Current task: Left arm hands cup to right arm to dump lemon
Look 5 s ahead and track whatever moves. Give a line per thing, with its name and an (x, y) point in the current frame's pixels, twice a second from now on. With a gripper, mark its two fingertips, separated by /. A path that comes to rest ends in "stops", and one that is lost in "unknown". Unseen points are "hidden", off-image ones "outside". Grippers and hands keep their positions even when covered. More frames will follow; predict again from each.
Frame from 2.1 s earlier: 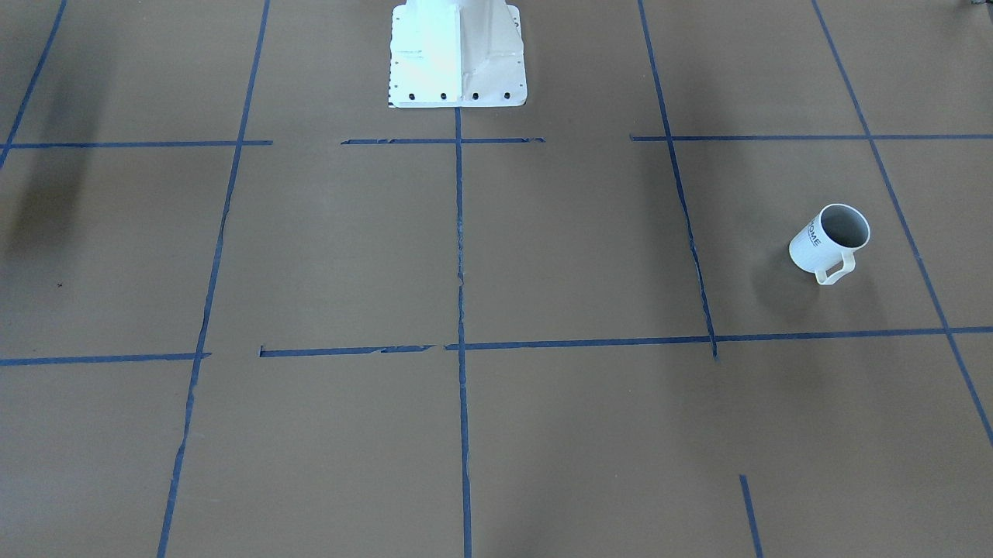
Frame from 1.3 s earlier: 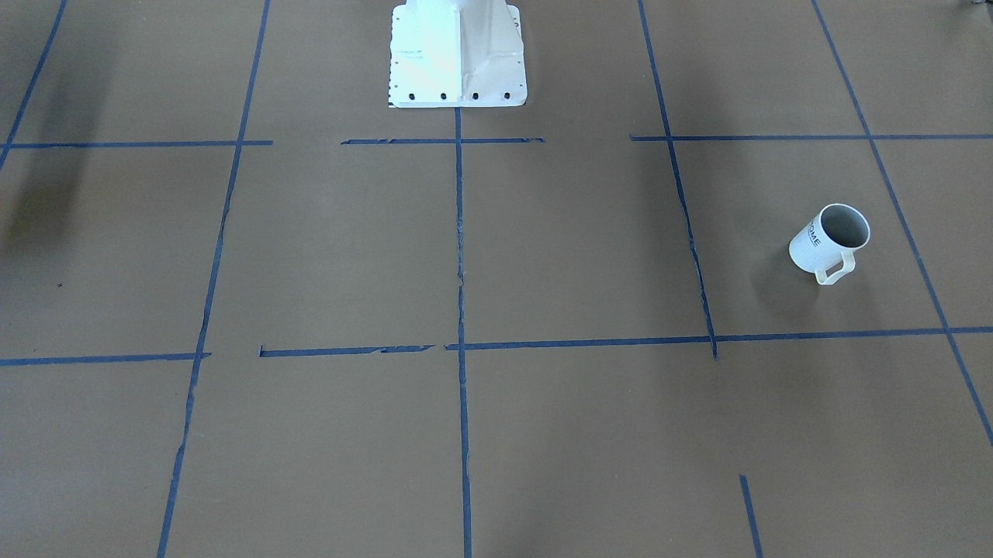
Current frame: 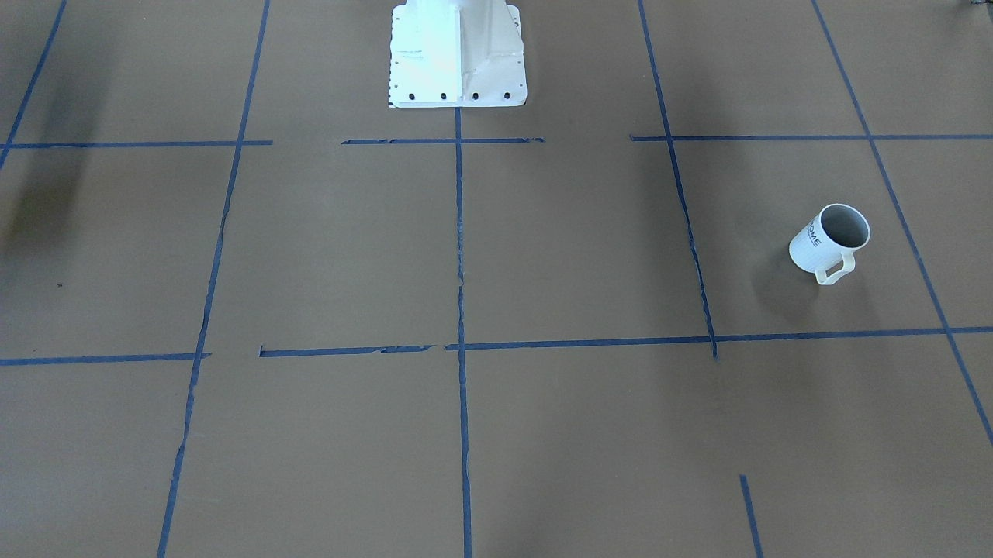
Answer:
white mug: (829, 243) (829, 243) (829, 243) (829, 243) (826, 242) (819, 240) (802, 236) (710, 223) (636, 219) (562, 215) (497, 208)
robot's left gripper: outside outside/(961, 153) (933, 199)/(885, 201) (908, 227)/(861, 228) (881, 232)/(835, 229) (853, 234)/(834, 233) (825, 227)/(823, 227) (724, 213)/(721, 213) (605, 197)/(602, 198) (546, 198)/(544, 199) (502, 196)/(500, 197)
robot's right gripper: outside outside outside outside outside outside outside (177, 226)/(114, 254) (327, 203)/(265, 231) (439, 167)/(380, 190) (455, 163)/(396, 183)

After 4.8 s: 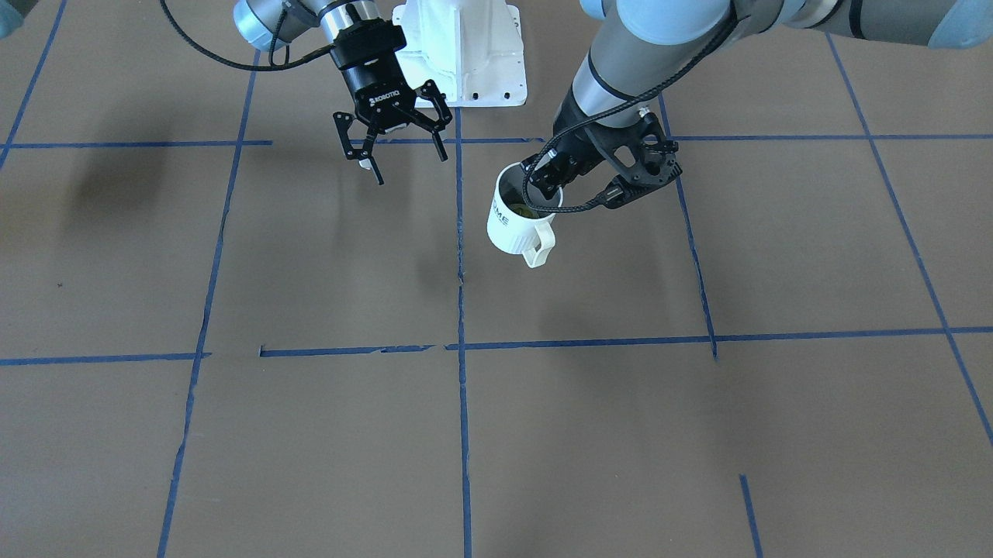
white mug: (523, 212) (469, 203) (456, 194) (449, 185) (444, 177) (439, 169) (439, 169) (435, 169) (391, 166) (203, 156) (40, 150)
yellow lemon: (526, 212) (471, 203) (458, 193) (451, 183) (446, 175) (442, 168) (441, 167) (436, 168) (420, 169) hidden hidden
robot's left gripper: (521, 201)/(519, 202) (486, 187)/(484, 188) (466, 173)/(464, 174) (465, 165)/(462, 166) (464, 158)/(462, 160) (460, 151)/(458, 152) (458, 149)/(455, 150) (476, 127)/(436, 145) (499, 103)/(441, 123) (507, 106)/(450, 126) (511, 107)/(454, 128)
robot's right gripper: (453, 165)/(393, 186) (460, 162)/(400, 181) (468, 163)/(408, 182) (467, 166)/(408, 184) (466, 169)/(406, 186) (465, 172)/(406, 188) (461, 177)/(409, 191) (458, 179)/(407, 193) (413, 179)/(358, 194) (231, 172)/(180, 196) (46, 152)/(13, 184)

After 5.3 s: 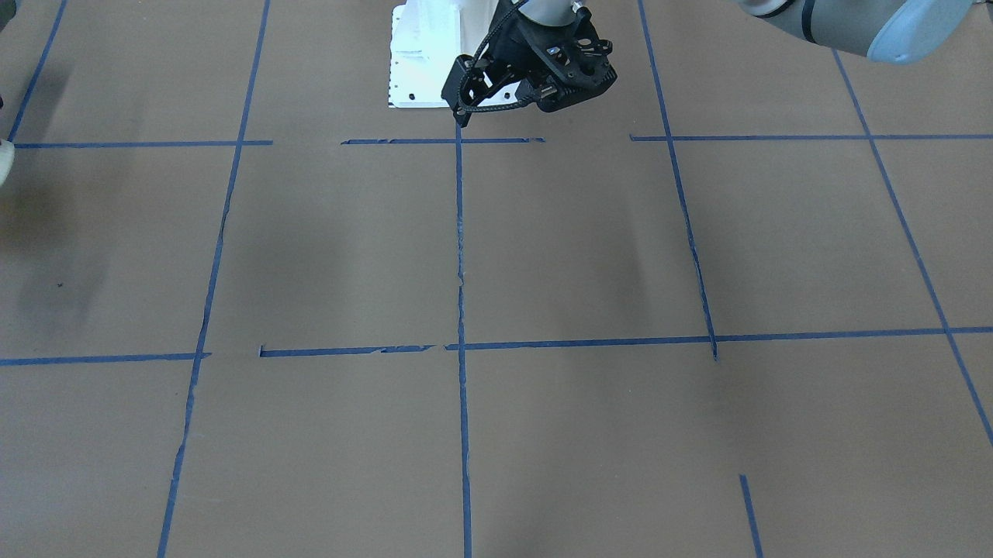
white mug: (2, 161) hidden hidden hidden hidden hidden hidden hidden hidden hidden (30, 177)
robot's left gripper: (514, 105)/(457, 125) (514, 104)/(457, 123) (516, 107)/(459, 126) (516, 110)/(459, 129) (517, 111)/(461, 130) (529, 123)/(473, 144) (534, 130)/(479, 151) (539, 134)/(483, 155) (544, 130)/(488, 152) stops
robot's right gripper: outside outside outside outside outside outside outside outside outside outside (6, 183)/(30, 211)

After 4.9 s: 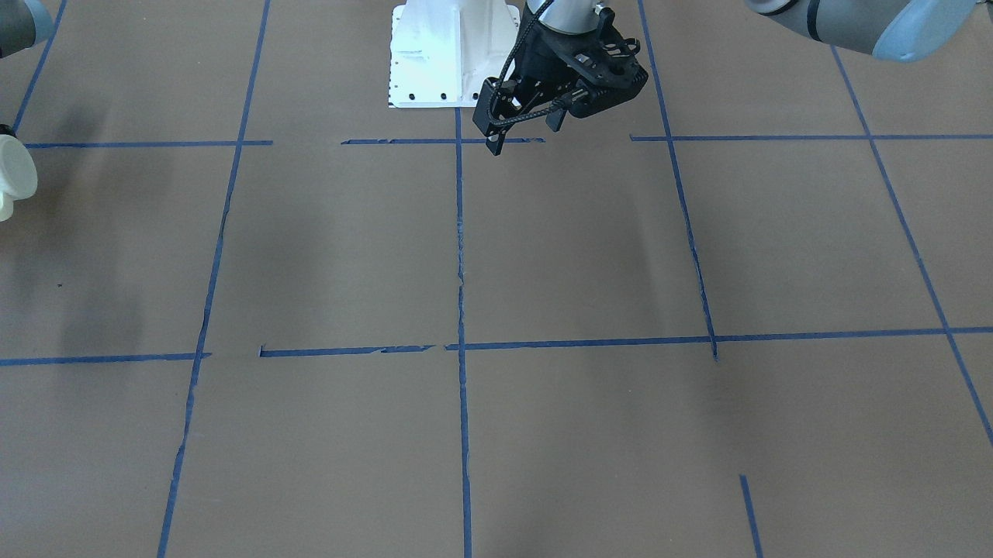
white mug: (8, 174) (126, 191) (244, 208) (363, 225) (400, 225) (424, 225) (425, 224) (425, 223) (425, 221) (427, 220) (491, 212)
robot's left gripper: (547, 132)/(491, 155) (546, 135)/(489, 156) (537, 146)/(475, 162) (510, 171)/(443, 187) (472, 166)/(403, 183) (465, 167)/(399, 187) (464, 177)/(408, 196) (463, 189)/(421, 205) (457, 197)/(433, 206) (445, 199)/(442, 200) (447, 196)/(444, 197)
robot's right gripper: outside/(16, 204) (123, 240)/(104, 264) (256, 274)/(205, 293) (400, 240)/(342, 253) (449, 239)/(393, 248) (453, 239)/(396, 247) (454, 236)/(398, 245) (453, 234)/(396, 243) (452, 233)/(394, 242) (455, 229)/(395, 238) (447, 233)/(387, 242)

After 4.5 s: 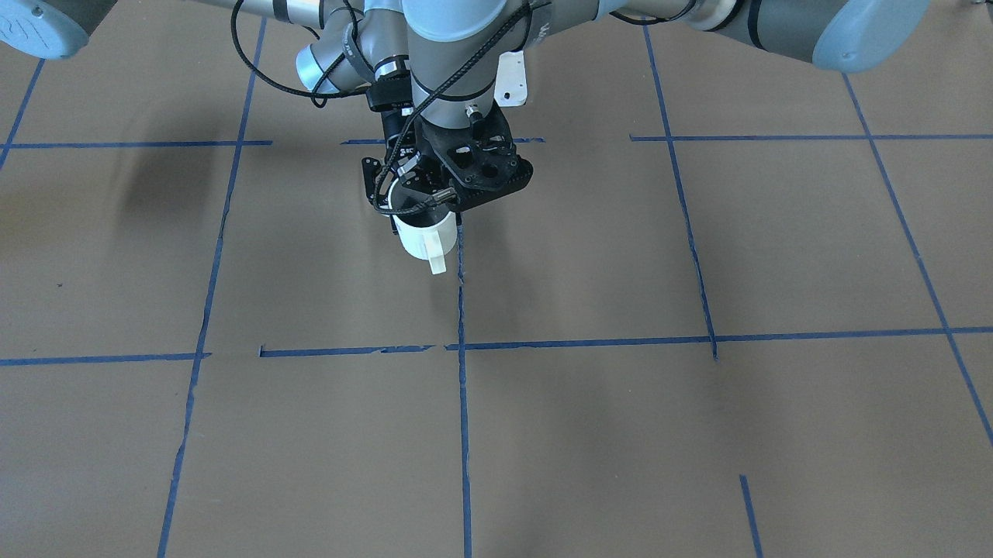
white mug: (425, 220) (489, 213) (553, 205) (626, 206) (709, 216) (791, 226) (840, 233) (828, 235) stops
robot's left gripper: (445, 199)/(442, 200) (446, 196)/(443, 197) (535, 189)/(532, 190) (700, 196)/(697, 196) (828, 216)/(825, 216) (874, 223)/(872, 223) (875, 223)/(873, 223) (856, 222)/(854, 222) (853, 221)/(841, 221) (923, 193)/(872, 194) (977, 164)/(921, 163)
robot's right gripper: (455, 229)/(396, 239) (448, 233)/(388, 242) (438, 242)/(377, 254) (348, 262)/(282, 279) (161, 295)/(80, 314) outside outside outside outside outside outside

